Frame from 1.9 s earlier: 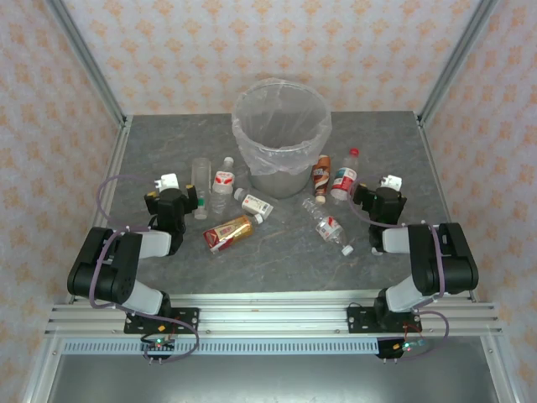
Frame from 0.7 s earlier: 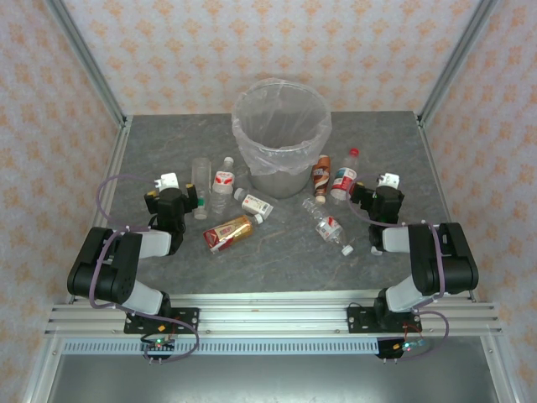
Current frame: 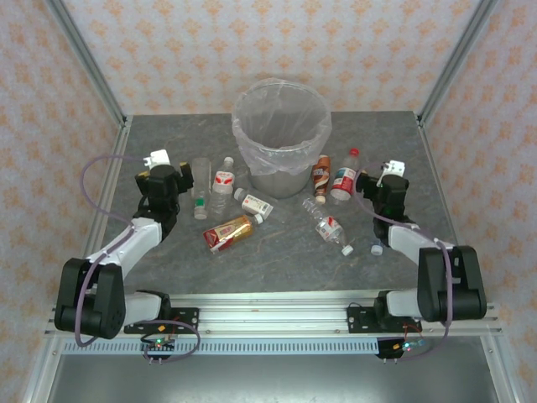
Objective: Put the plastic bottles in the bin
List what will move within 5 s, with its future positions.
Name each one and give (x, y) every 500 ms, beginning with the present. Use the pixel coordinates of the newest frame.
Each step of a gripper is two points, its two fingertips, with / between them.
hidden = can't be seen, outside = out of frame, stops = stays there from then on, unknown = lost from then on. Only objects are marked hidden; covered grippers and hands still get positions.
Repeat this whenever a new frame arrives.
clear bottle with green label: (201, 186) (201, 186) (201, 186) (201, 186) (200, 185) (197, 179) (190, 161) (199, 130) (228, 89) (264, 91) (286, 117)
robot's left gripper: (149, 173)/(180, 166) (173, 170)/(201, 162) (185, 174)/(209, 169) (190, 178)/(210, 175) (193, 179)/(209, 176) (189, 169)/(205, 166) (177, 151)/(193, 145) (177, 110)/(192, 102) (203, 65)/(217, 56) (251, 69)/(266, 64) (278, 103)/(294, 101)
robot's right gripper: (364, 172)/(393, 179) (363, 170)/(389, 182) (359, 176)/(384, 188) (355, 176)/(380, 187) (360, 176)/(384, 189) (368, 183)/(392, 198) (383, 192)/(406, 210) (374, 189)/(397, 205) (365, 187)/(387, 200) stops

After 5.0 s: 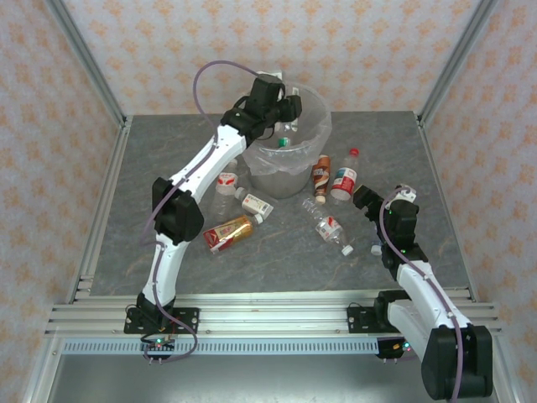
clear bottle with green label: (286, 117) (285, 130) (278, 151) stops
small clear bottle with blue label: (378, 231) (378, 231) (378, 231) (379, 231) (380, 231) (381, 231) (383, 230) (383, 230) (383, 230) (385, 227) (379, 214)
robot's left gripper: (278, 103)/(294, 102) (275, 116)/(294, 115) (277, 114)/(299, 112) (269, 102)/(295, 99) (222, 122)/(253, 117) (159, 164)/(188, 146) (153, 183)/(179, 160) (157, 185)/(182, 164) (160, 185)/(187, 166) (162, 187)/(188, 167) (166, 184)/(192, 164)
robot's right gripper: (363, 188)/(385, 201) (362, 188)/(384, 201) (361, 190)/(383, 203) (369, 190)/(393, 207) (373, 197)/(398, 213) (372, 206)/(400, 218) (372, 210)/(397, 217) (377, 213)/(396, 220) (380, 212)/(395, 219) (385, 207)/(397, 213) (384, 191)/(394, 196)

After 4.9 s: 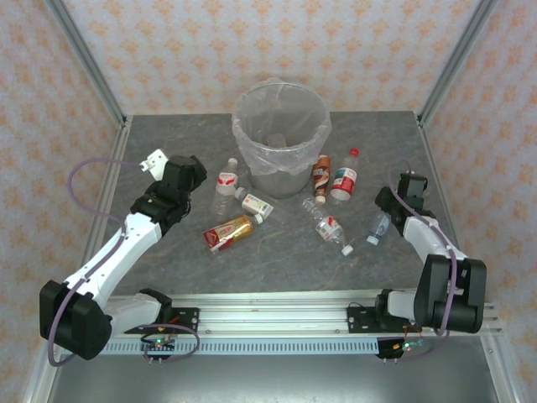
small clear bottle with blue label: (383, 221) (363, 186) (343, 151) (324, 125) (307, 111) (298, 117) (298, 132) (299, 140) (299, 142) stops
robot's left gripper: (164, 183)/(190, 164) (166, 185)/(192, 165) (169, 187)/(194, 168) (169, 189)/(195, 170) (172, 190)/(199, 174) (173, 190)/(201, 174) (171, 190)/(199, 175) (171, 190)/(199, 175) (172, 191)/(199, 176) (174, 192)/(202, 178) (184, 213)/(212, 204)
robot's right gripper: (384, 195)/(395, 201) (370, 178)/(381, 182) (344, 135)/(354, 136) (310, 87)/(320, 88) (289, 72)/(300, 72) (284, 103)/(295, 100) (279, 118)/(290, 113) (281, 133)/(296, 125) (277, 132)/(296, 122) (275, 121)/(299, 112) (277, 106)/(307, 96)

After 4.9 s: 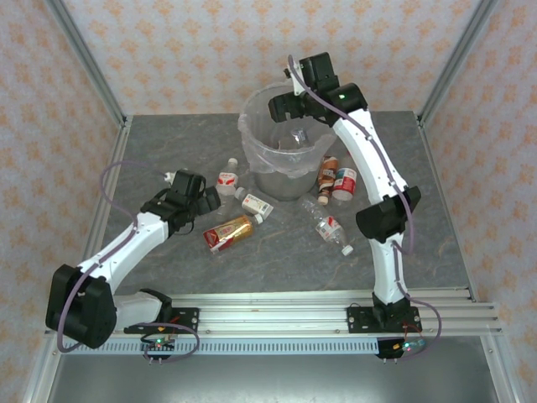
bottle with gold and red label: (232, 233) (234, 233) (237, 233) (237, 234) (237, 234) (236, 234) (234, 232) (232, 230) (227, 222) (217, 195) (206, 159)
robot's left gripper: (182, 206)/(211, 196) (198, 225)/(227, 222) (213, 230)/(241, 235) (221, 232)/(248, 241) (228, 227)/(251, 237) (228, 231)/(248, 241) (227, 230)/(244, 238) (224, 228)/(241, 234) (218, 217)/(236, 220) (211, 193)/(229, 191) (189, 160)/(207, 151)
robot's right gripper: (275, 109)/(305, 99) (289, 99)/(323, 90) (305, 129)/(339, 121) (313, 137)/(347, 133) (336, 148)/(372, 148) (340, 150)/(376, 151) (336, 148)/(371, 149) (333, 142)/(368, 144) (333, 139)/(368, 141) (331, 146)/(364, 150) (328, 148)/(359, 154)

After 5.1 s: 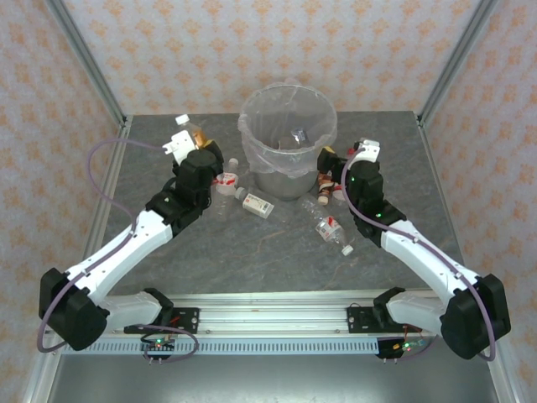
bottle with gold and red label: (204, 152) (211, 100) (249, 84) (272, 94) (270, 108) (266, 117) (268, 134) (269, 145) stops
robot's left gripper: (189, 153)/(207, 144) (198, 101)/(218, 93) (242, 74)/(261, 70) (263, 92)/(282, 92) (255, 104)/(273, 105) (251, 114)/(270, 117) (251, 114)/(276, 117) (259, 109)/(288, 112) (261, 100)/(294, 102) (237, 111)/(271, 111) (181, 142)/(213, 128)
robot's right gripper: (329, 149)/(359, 155) (337, 148)/(368, 155) (340, 155)/(371, 163) (340, 159)/(372, 166) (340, 160)/(372, 166) (339, 162)/(371, 168) (338, 163)/(370, 169) (336, 165)/(368, 171) (330, 169)/(362, 173) (327, 177)/(358, 179) (313, 200)/(342, 198)

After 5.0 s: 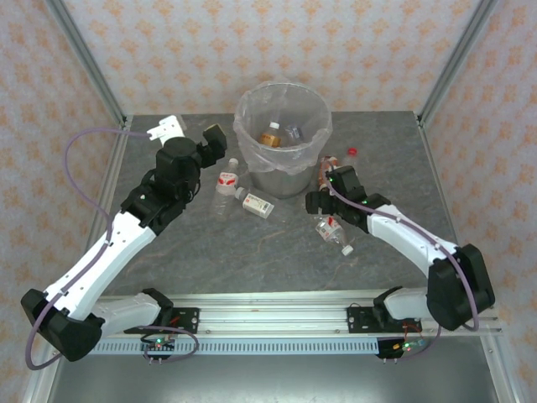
slim clear bottle with red and white label: (326, 225) (326, 225) (325, 226) (322, 228) (321, 228) (321, 227) (321, 226) (323, 226) (327, 220) (332, 208) (342, 185)
robot's left gripper: (180, 142)/(213, 128) (173, 151)/(204, 133) (173, 153)/(203, 135) (173, 154)/(204, 137) (174, 155)/(205, 139) (173, 155)/(203, 138) (173, 156)/(204, 139) (175, 158)/(205, 142) stops
robot's right gripper: (312, 200)/(341, 198) (308, 215)/(336, 213) (306, 222)/(334, 220) (306, 227)/(332, 226) (310, 227)/(334, 228) (310, 226)/(333, 226) (311, 225)/(332, 226) (313, 225)/(331, 225) (316, 220)/(333, 220) (321, 204)/(338, 204) (330, 181)/(348, 183)

